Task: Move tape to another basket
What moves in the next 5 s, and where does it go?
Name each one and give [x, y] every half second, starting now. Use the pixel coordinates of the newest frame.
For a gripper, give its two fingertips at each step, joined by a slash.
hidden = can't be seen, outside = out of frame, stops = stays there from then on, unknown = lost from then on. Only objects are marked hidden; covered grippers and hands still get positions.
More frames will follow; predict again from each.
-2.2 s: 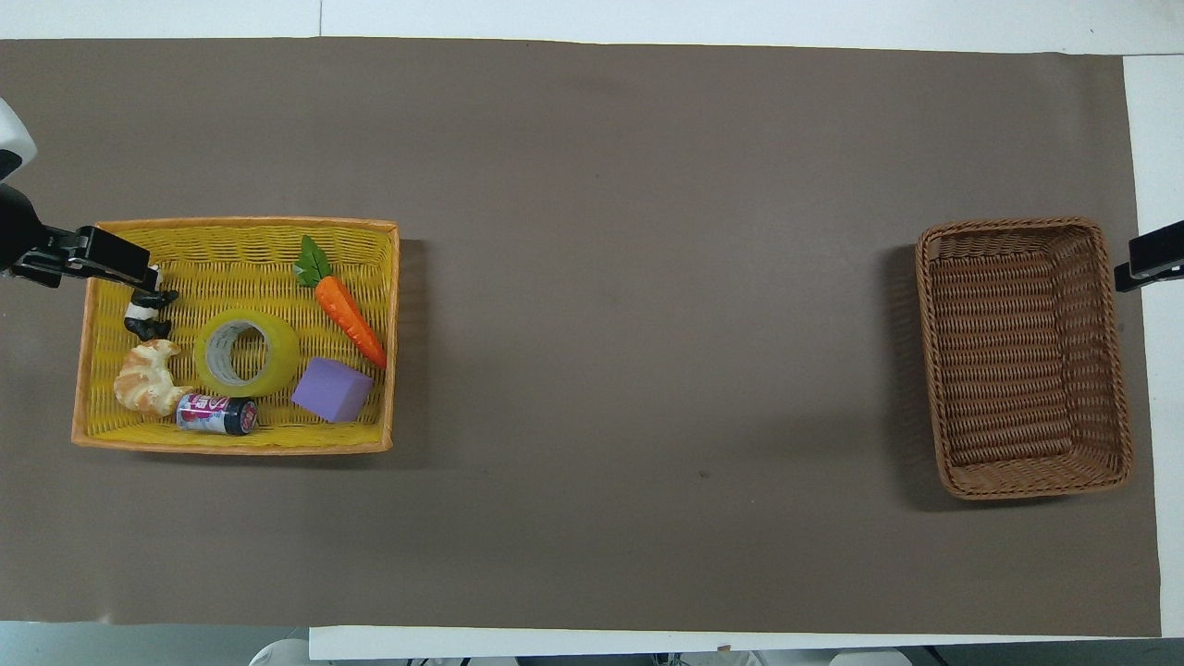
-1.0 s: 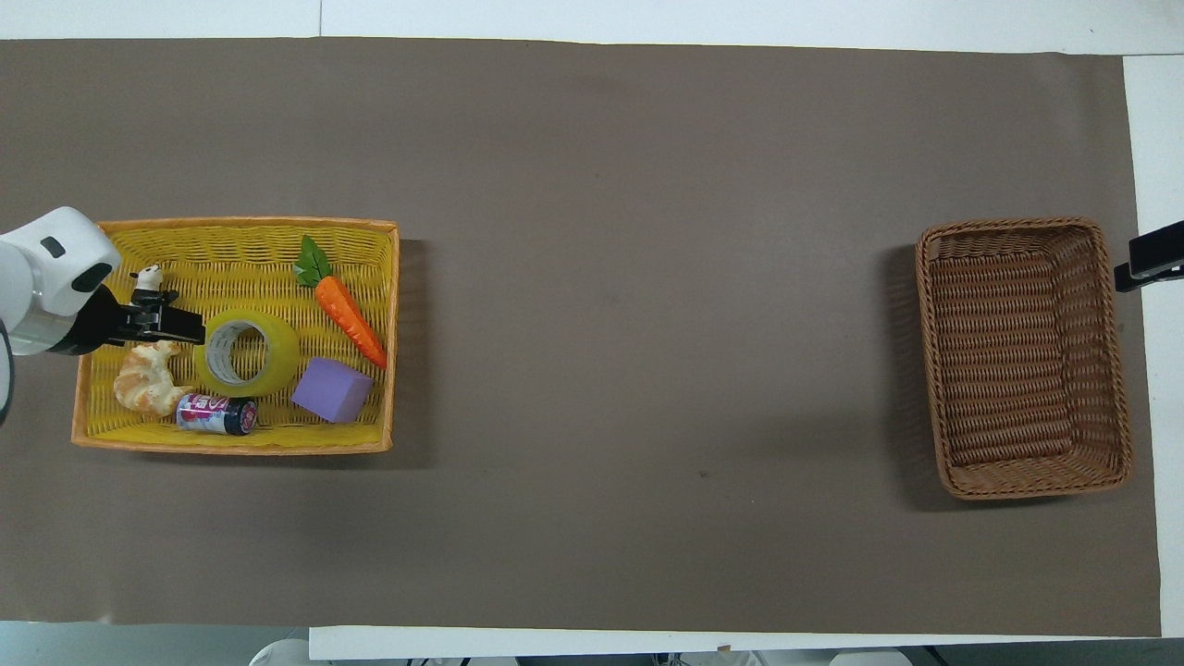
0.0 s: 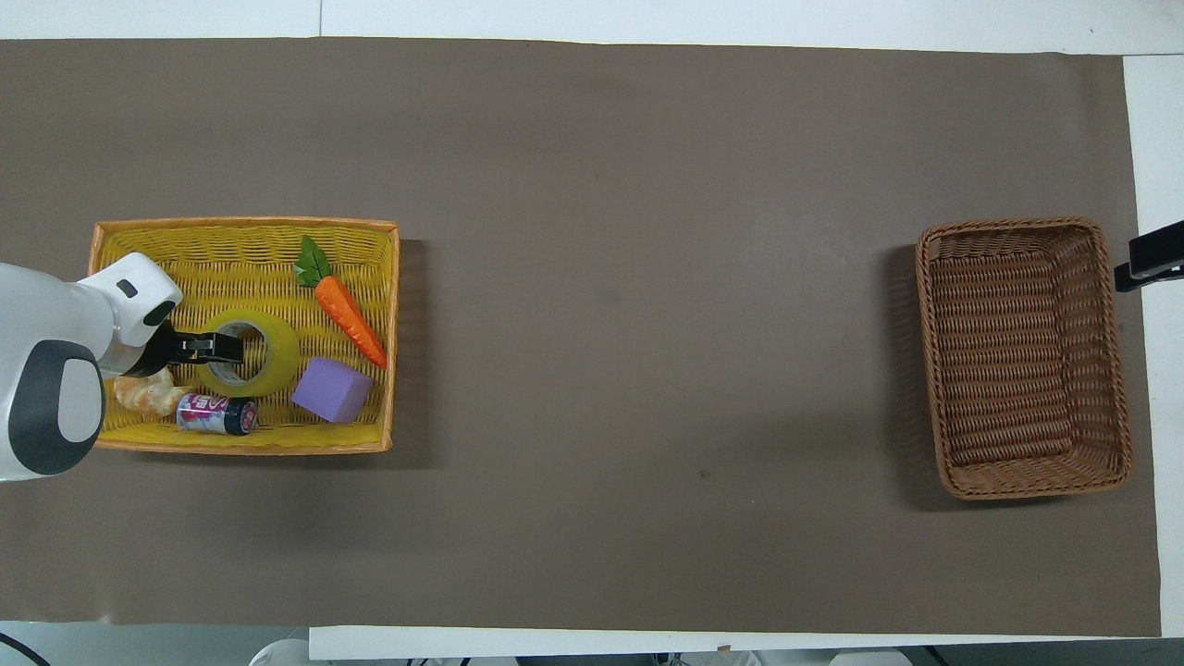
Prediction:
yellow tape roll: [246, 352] [248, 352] [251, 353] [284, 315] [365, 285] [523, 296] [549, 291] [543, 283] [533, 279] [524, 279] [524, 282]
robot's left gripper: [233, 353]/[173, 356] [236, 360]/[210, 361] [233, 358]/[216, 360] [206, 324]/[189, 326] [360, 294]/[344, 298] [509, 315]/[493, 321] [531, 309]/[514, 315] [519, 295]/[502, 302] [509, 293]/[492, 300] stops
robot's right gripper: outside/[1125, 280] outside/[1125, 280] outside/[1125, 280] outside/[1125, 280] outside/[1125, 280] outside/[1125, 280] outside/[1125, 282] [1104, 262]/[1026, 262] [807, 210]/[771, 185] [646, 215]/[602, 196] [600, 235]/[552, 217]

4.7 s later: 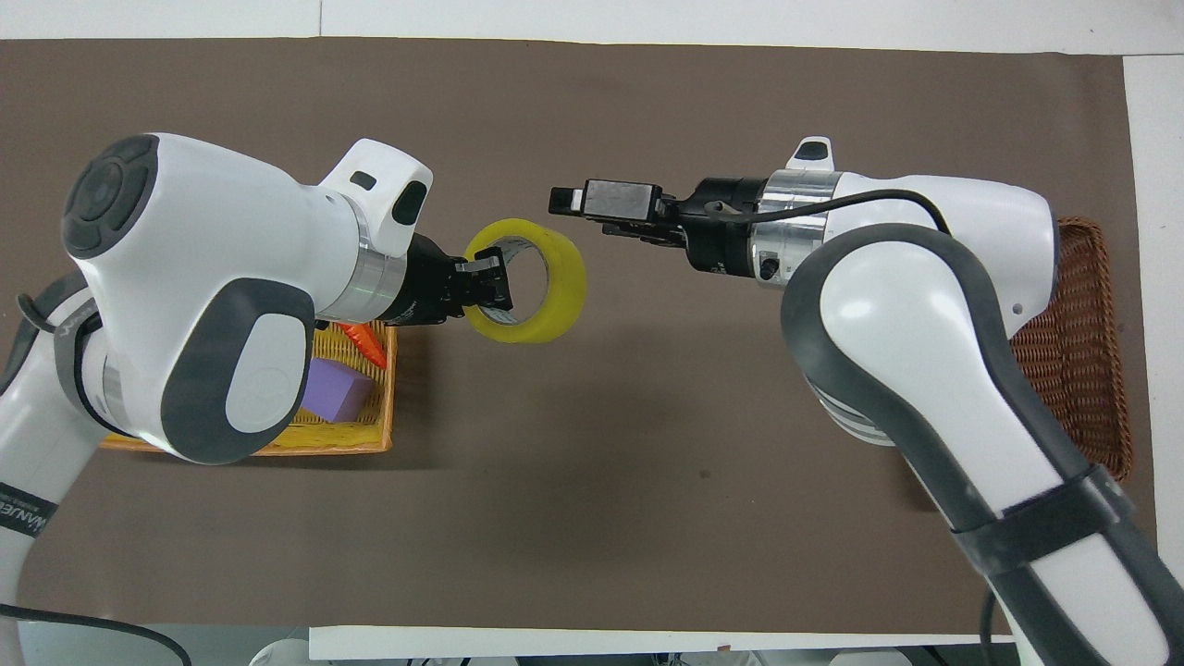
yellow tape roll: [524, 281] [524, 283] [525, 283] [524, 281] [532, 281] [679, 244] [949, 293] [1065, 340] [1027, 362] [1010, 371] [1014, 374]
robot's left gripper: [502, 296]/[485, 303] [502, 298]/[485, 305] [503, 299]/[486, 306] [501, 298]/[485, 305] [507, 298]/[480, 308] [434, 279]/[352, 311] [178, 257]/[91, 277] [17, 267]/outside [13, 275]/outside [37, 268]/outside [85, 274]/outside
robot's right gripper: [610, 223]/[563, 204] [599, 244]/[551, 226] [586, 261]/[537, 246] [568, 262]/[537, 253] [568, 263]/[540, 256] [699, 228]/[678, 216] [1035, 261]/[1026, 250] [1100, 326]/[1093, 317] [1051, 342]/[1038, 339] [1035, 350]/[1022, 350] [1099, 330]/[1062, 340]

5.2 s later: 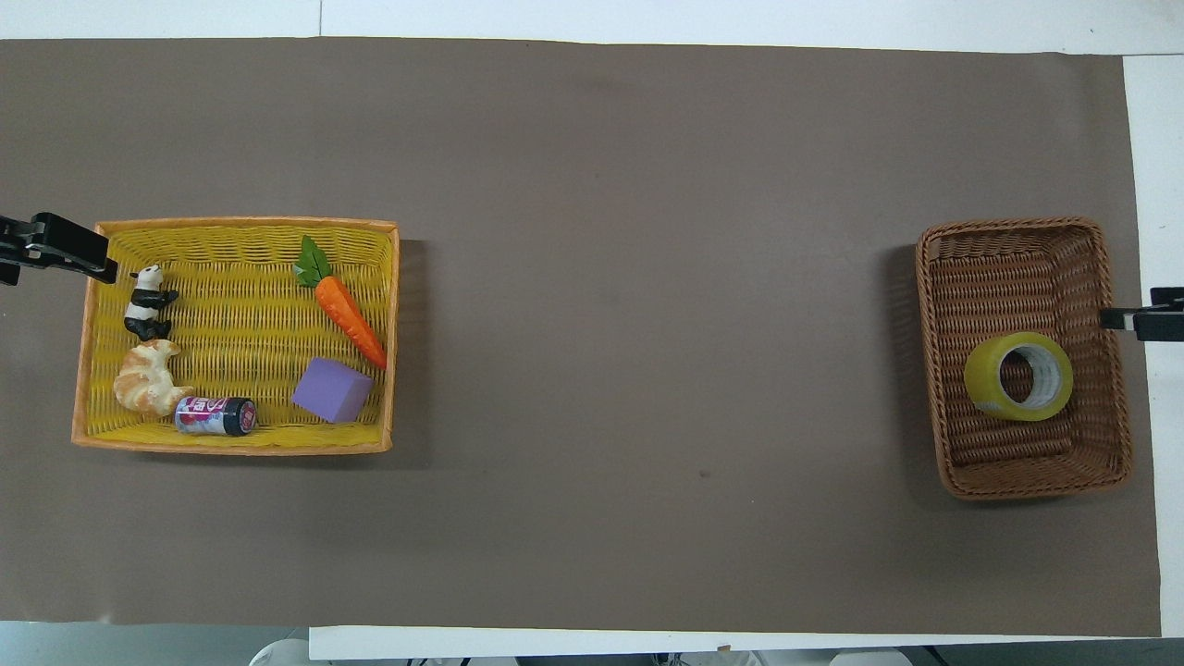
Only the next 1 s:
robot's left gripper: [103, 272]/[11, 274] [125, 248]/[35, 250] [122, 247]/[32, 249]
robot's right gripper: [1153, 296]/[1105, 316] outside/[1154, 319] outside

